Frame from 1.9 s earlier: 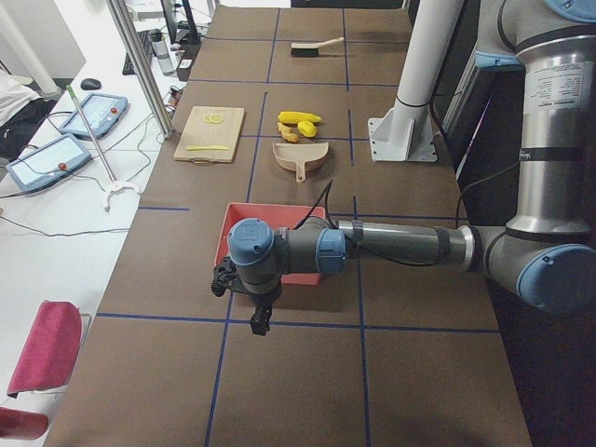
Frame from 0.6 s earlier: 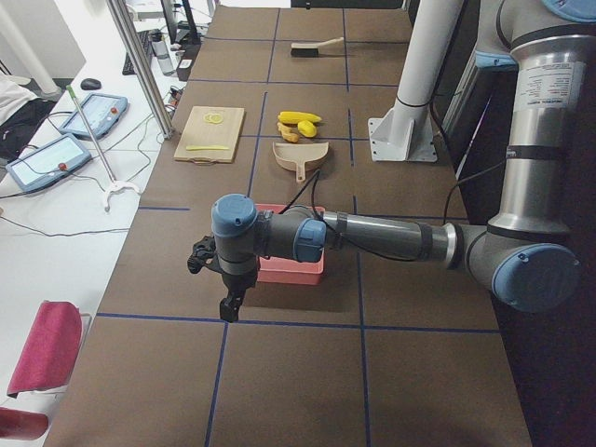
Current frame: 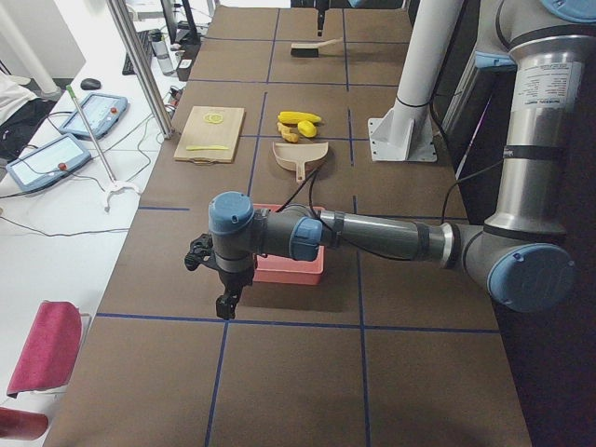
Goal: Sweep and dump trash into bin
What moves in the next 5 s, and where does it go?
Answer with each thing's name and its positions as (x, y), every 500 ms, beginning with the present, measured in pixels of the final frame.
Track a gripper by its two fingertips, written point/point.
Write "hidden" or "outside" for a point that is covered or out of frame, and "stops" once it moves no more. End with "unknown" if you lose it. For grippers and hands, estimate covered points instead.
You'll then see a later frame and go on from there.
hand brush with black bristles: (311, 48) (311, 48) (311, 48) (310, 49) (309, 54) (305, 65) (304, 74) (306, 80) stops
robot's left gripper: (232, 316)/(248, 286) (232, 317)/(248, 287) (232, 317)/(248, 287) (233, 312)/(249, 282) (223, 274)/(242, 248) (233, 202)/(259, 187) (259, 164)/(284, 155) (274, 156)/(299, 153) (279, 159)/(303, 158) (278, 167)/(300, 165) (281, 168)/(303, 165)
robot's right gripper: (320, 37)/(321, 29) (324, 47)/(324, 39) (326, 51)/(326, 46) (326, 50)/(326, 48) (324, 52)/(324, 49) (321, 62)/(320, 59) (319, 75)/(319, 72) (321, 81)/(321, 79) stops

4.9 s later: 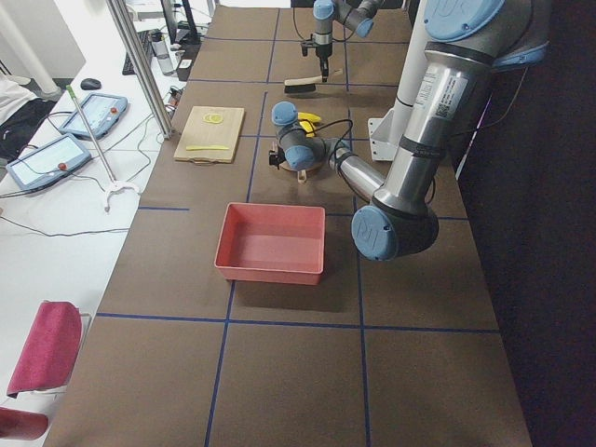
hand brush with black bristles: (306, 84) (307, 84) (307, 85) (307, 85) (307, 85) (307, 85) (307, 85) (307, 85) (308, 85) (310, 89) (313, 99)
robot's left gripper: (280, 168)/(303, 166) (285, 165)/(307, 162) (290, 168)/(312, 164) (292, 171)/(313, 167) (299, 170)/(307, 168) (298, 168)/(306, 167) (293, 165)/(301, 165) (291, 162)/(299, 162) stops
robot's right gripper: (323, 83)/(323, 80) (325, 84)/(324, 81) (324, 84)/(324, 81) (324, 84)/(324, 81) (324, 84)/(324, 81) (325, 84)/(324, 81) (325, 84)/(324, 81) (325, 84)/(325, 81) (326, 84)/(325, 81) (326, 86)/(326, 83) (332, 97)/(332, 94)

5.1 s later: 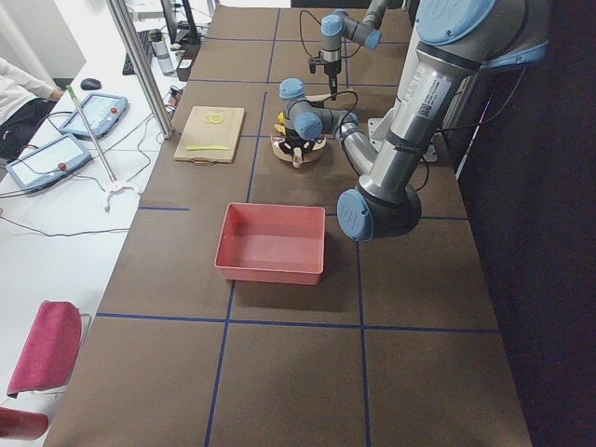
hand brush with black bristles: (314, 102) (312, 106) (310, 110) (309, 116) (308, 123) (308, 126) (310, 125) (311, 124) (313, 122) (314, 118) (314, 115)
yellow corn cob: (300, 117) (299, 120) (299, 122) (300, 128) (300, 134) (301, 137) stops
tan ginger root: (288, 133) (288, 134) (288, 134) (288, 138) (288, 142) stops
robot's right gripper: (332, 101)/(332, 98) (329, 111)/(329, 108) (327, 117)/(326, 114) (325, 122)/(324, 119) (325, 128)/(325, 125) (328, 133)/(328, 130) (329, 137)/(329, 134) (331, 138)/(330, 135) (332, 134)/(331, 131) (333, 131)/(333, 127) (334, 127)/(334, 123)

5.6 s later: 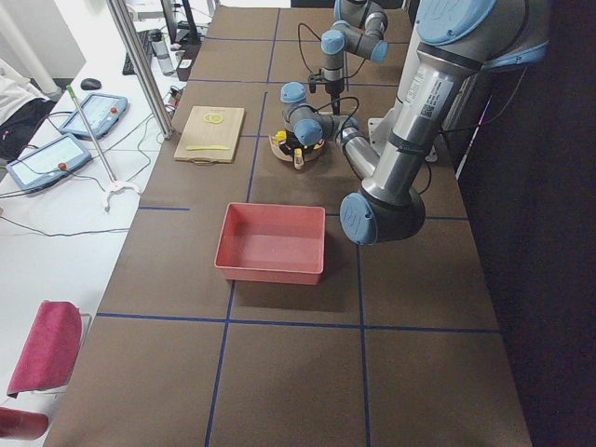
hand brush with black bristles: (315, 112) (311, 109) (308, 106) stops
beige dustpan: (297, 149) (285, 142) (273, 135) (260, 138) (245, 152) (235, 184) (234, 208) (233, 232) (233, 247) (235, 250) (235, 231)
yellow corn cob: (300, 139) (288, 132) (275, 125) (262, 128) (248, 143) (235, 173) (238, 197) (242, 220) (263, 234) (297, 237) (297, 237)
yellow lemon-shaped toy: (301, 148) hidden hidden hidden hidden hidden hidden hidden (251, 242) (274, 244) (272, 241)
tan ginger root: (287, 145) (274, 140) (261, 134) (247, 139) (231, 157) (219, 188) (218, 209) (217, 230) (231, 238) (258, 233) (256, 234)
robot's left gripper: (295, 159)/(303, 159) (295, 151)/(303, 150) (281, 145)/(289, 143) (264, 155)/(273, 152) (252, 182)/(261, 179) (242, 208)/(252, 205) (234, 237)/(245, 234) (229, 259)/(240, 258) (224, 265)/(236, 266) stops
robot's right gripper: (334, 118)/(334, 115) (328, 110)/(328, 107) stops

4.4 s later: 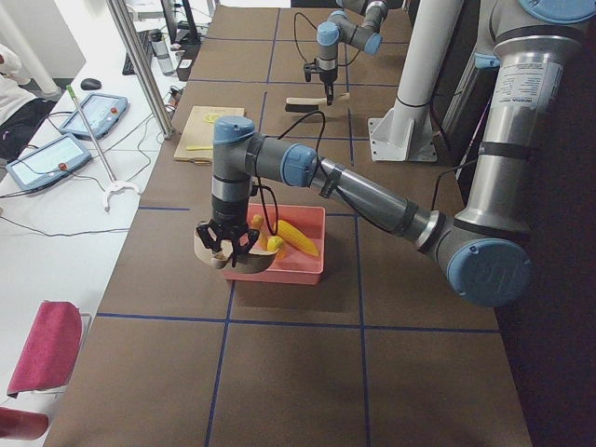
beige dustpan: (235, 252) (235, 233) (236, 213) (241, 192) (260, 165) (276, 153) (289, 153) (302, 153) stops
robot's left gripper: (220, 264)/(233, 266) (220, 263)/(233, 265) (230, 247)/(242, 248) (236, 210)/(247, 210) (256, 180)/(266, 179) (286, 165)/(295, 163) (297, 162)/(305, 160) (301, 165)/(309, 164) (299, 162)/(310, 161) (289, 160)/(311, 158) (273, 159)/(296, 156)

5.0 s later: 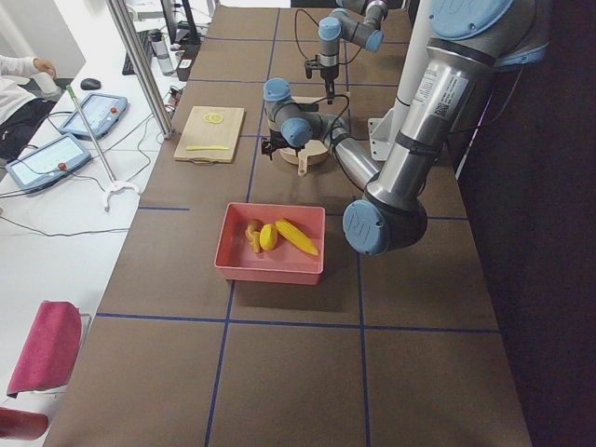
hand brush with black bristles: (308, 103) (308, 103) (308, 102) (308, 102) (302, 93) (296, 84) (289, 74) (293, 63) (298, 51) (303, 42) (308, 47)
robot's left gripper: (273, 159)/(296, 156) (246, 180)/(272, 175) (225, 240)/(251, 226) (243, 299)/(257, 271) (268, 329)/(276, 296) (274, 336)/(283, 302) (274, 333)/(283, 299) stops
robot's right gripper: (328, 105)/(328, 101) (328, 105)/(328, 101) (328, 105)/(328, 101) (328, 104)/(328, 101) (328, 104)/(327, 100) (320, 97)/(320, 93) (309, 76)/(309, 73) (306, 50)/(305, 47) (317, 39)/(316, 36) (320, 43)/(320, 40) (325, 46)/(325, 44)

